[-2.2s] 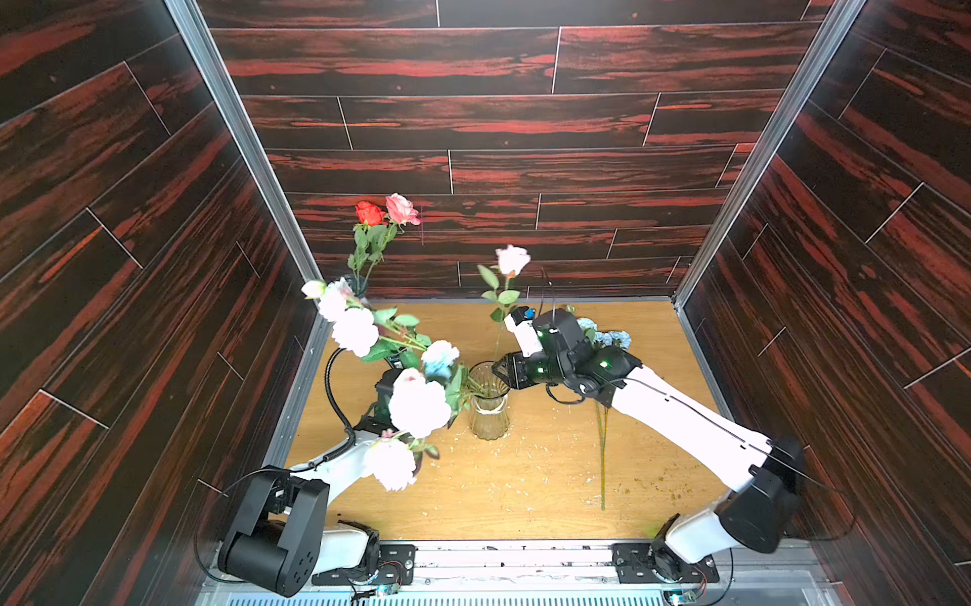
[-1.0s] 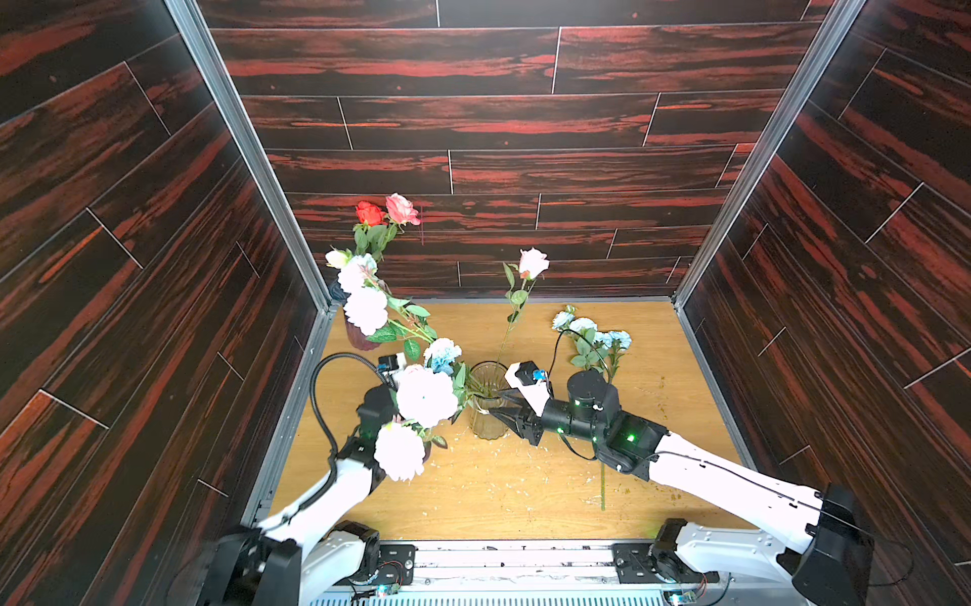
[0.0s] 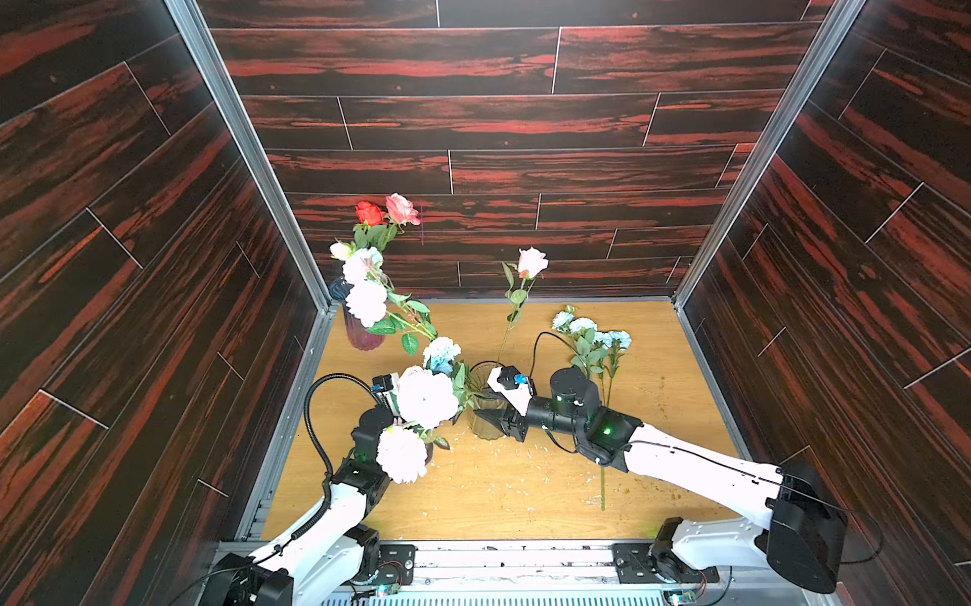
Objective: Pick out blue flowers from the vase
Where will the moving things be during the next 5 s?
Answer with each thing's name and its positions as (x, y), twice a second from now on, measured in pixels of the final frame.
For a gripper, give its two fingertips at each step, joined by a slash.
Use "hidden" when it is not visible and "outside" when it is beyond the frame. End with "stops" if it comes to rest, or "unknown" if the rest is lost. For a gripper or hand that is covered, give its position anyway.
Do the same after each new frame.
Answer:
pale blue peony spray: (431, 423) (431, 423) (440, 364) (446, 319) (461, 279) (512, 217) (592, 180) (644, 205) (644, 258) (627, 298) (583, 344)
short round pinkish-white rose: hidden hidden (426, 364) (420, 369) (411, 377) stops
robot's right gripper: (474, 411)/(482, 393) (470, 398)/(475, 386) (473, 387)/(473, 385) (475, 371)/(476, 370) (479, 336)/(480, 335) (501, 304)/(502, 303) (544, 291)/(546, 290) (598, 308)/(600, 307) (633, 339)/(634, 339) (608, 364)/(609, 364) (583, 384)/(584, 384)

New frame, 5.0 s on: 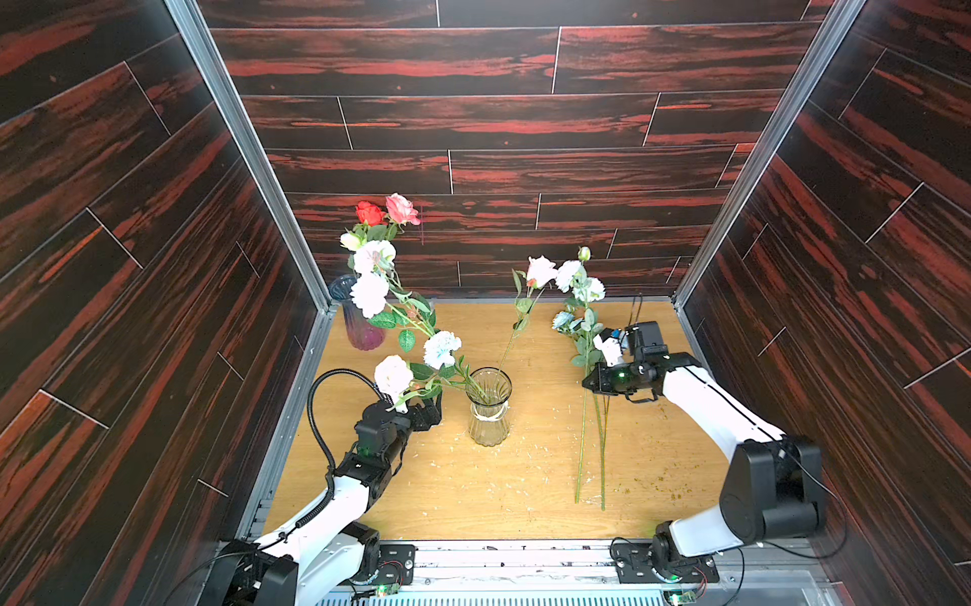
pale blue peony spray: (583, 344) (563, 379) (566, 386) stops
robot's right gripper: (583, 384)/(584, 384) (564, 392)/(565, 392) (570, 402)/(571, 402) (576, 405)/(579, 405) (578, 394)/(587, 395) (568, 393)/(580, 391) (532, 393)/(540, 384) (483, 398)/(487, 390) (480, 388)/(482, 384) stops

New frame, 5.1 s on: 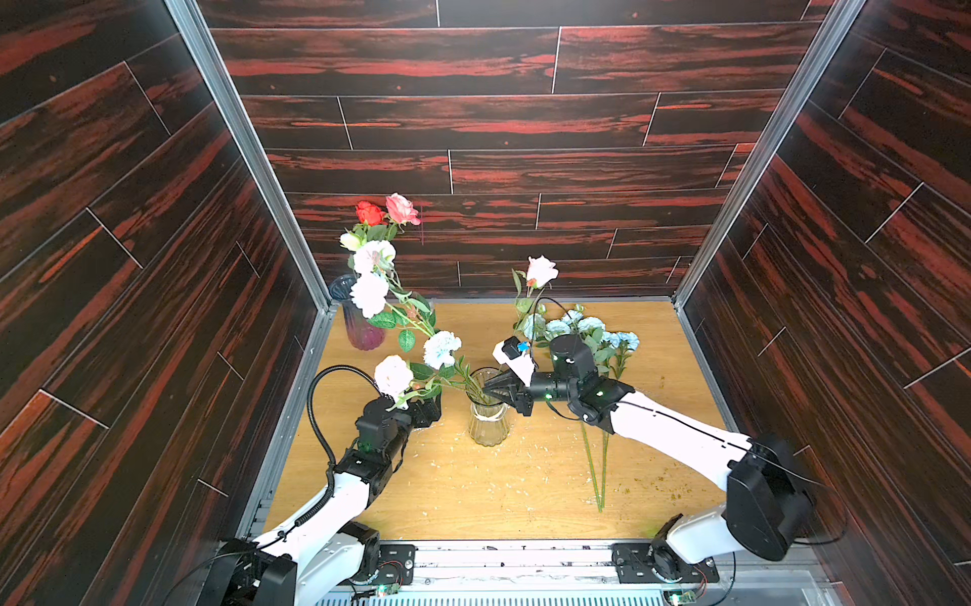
leafy bluish-white rose spray: (405, 314) (405, 314) (405, 314) (406, 313) (408, 310) (410, 309) (410, 309) (413, 308) (422, 303) (428, 295) (428, 295)
robot's left gripper: (412, 389)/(439, 386) (413, 389)/(439, 386) (413, 389)/(439, 386) (413, 389)/(440, 386) (414, 390)/(441, 387) (415, 390)/(441, 387) (420, 382)/(446, 380) (435, 367)/(459, 367) (440, 361)/(464, 360) (442, 361)/(466, 360) (430, 370)/(457, 370)

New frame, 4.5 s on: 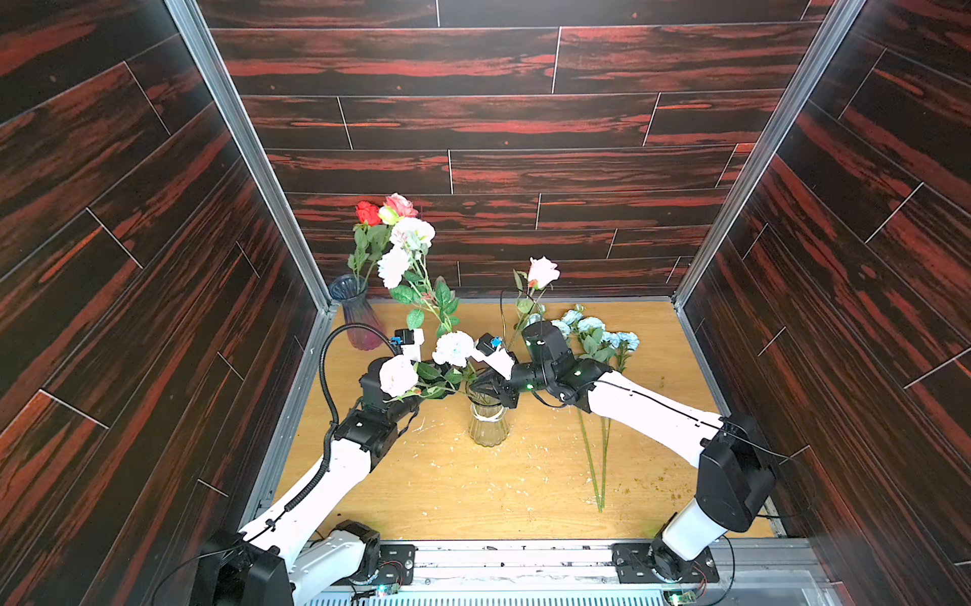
light blue carnation: (464, 374) (466, 362) (469, 354) (475, 341) (499, 300) (548, 278) (605, 321) (633, 350) (576, 370) (546, 375) (547, 389)
robot's left gripper: (442, 361)/(466, 360) (430, 370)/(457, 370) (423, 390)/(451, 390) stops
robot's right gripper: (470, 387)/(472, 384) (471, 380)/(471, 379) (473, 374)/(473, 373) (475, 365)/(475, 364) (486, 326)/(487, 325) (520, 311)/(520, 311) (589, 349)/(590, 348) (622, 368)/(623, 368) (572, 372)/(572, 372) (539, 377)/(539, 377) (547, 393)/(548, 393)

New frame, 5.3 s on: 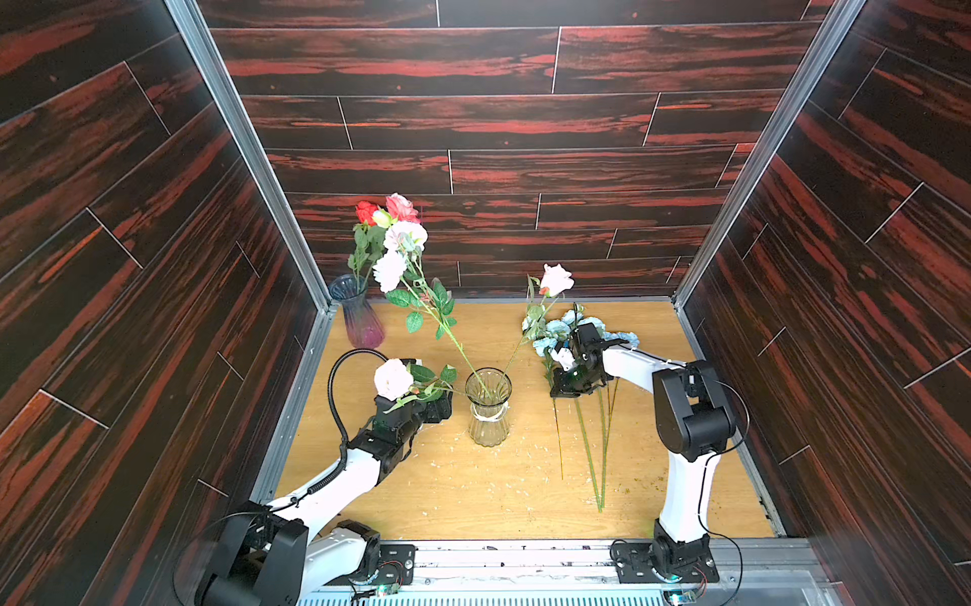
leafy bluish-white rose spray: (425, 298) (425, 298) (425, 298) (425, 298) (425, 298) (425, 298) (425, 298) (425, 298) (428, 296) (422, 295) (426, 266)
short round pinkish-white rose: (411, 383) (411, 383) (411, 384) (411, 385) (411, 386) (411, 386) (412, 385) (418, 375) (426, 362) (434, 357) (427, 382)
robot's left gripper: (423, 389)/(452, 388) (423, 389)/(452, 388) (423, 389)/(452, 388) (418, 391)/(446, 390) (414, 395)/(442, 391) (414, 395)/(442, 392) (417, 382)/(445, 381) (442, 356)/(463, 359) (457, 347)/(468, 348) (468, 344)/(470, 344) (472, 318)/(474, 318)
robot's right gripper: (552, 395)/(553, 395) (551, 393)/(555, 393) (555, 381)/(564, 381) (563, 377)/(573, 373) (535, 397)/(549, 380) (482, 408)/(491, 393) (473, 394)/(484, 379) (485, 408)/(495, 393) (493, 420)/(503, 404) (503, 424)/(514, 407) (502, 424)/(514, 406)

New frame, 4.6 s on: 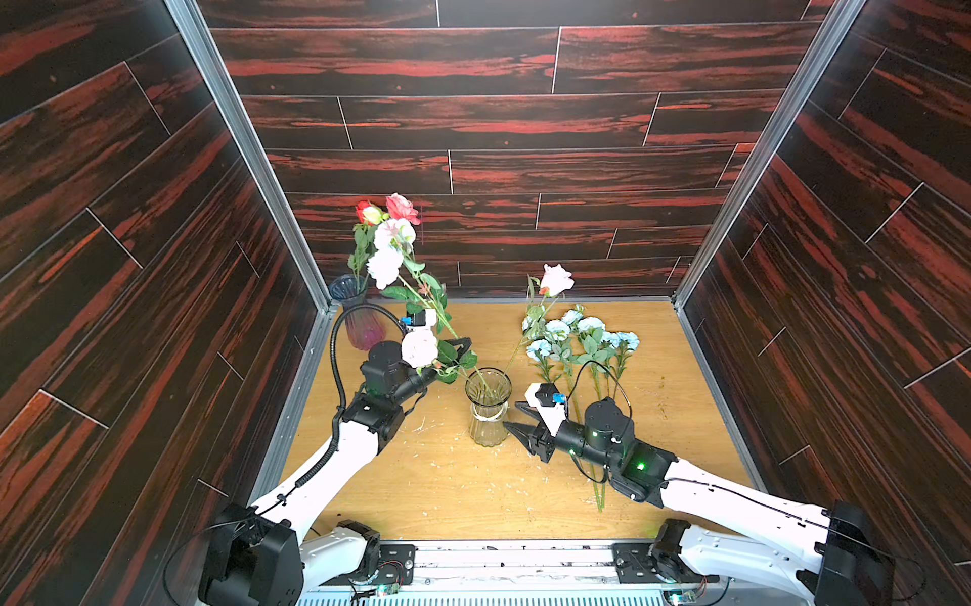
leafy bluish-white rose spray: (420, 295) (428, 259) (432, 197) (437, 162) (460, 177) (472, 188) (476, 195) (484, 211) (558, 214) (633, 217) (645, 277)
short round pinkish-white rose: (435, 356) (425, 388) (423, 397) stops
robot's left gripper: (469, 341)/(471, 341) (473, 315)/(474, 316) (475, 277)/(477, 278) (481, 270)/(483, 271) (502, 283)/(503, 284) (510, 291)/(511, 292) (512, 296)/(513, 297) (496, 289)/(513, 306) (454, 298)/(481, 317) (418, 323)/(451, 330) (358, 331)/(398, 333)
robot's right gripper: (503, 424)/(514, 406) (502, 423)/(514, 405) (498, 369)/(516, 347) (504, 308)/(511, 288) (501, 328)/(500, 312) (502, 329)/(497, 317) (498, 323)/(498, 322) (503, 321)/(503, 321) (542, 311)/(542, 310) (608, 312)/(610, 311) (650, 337)/(651, 337)

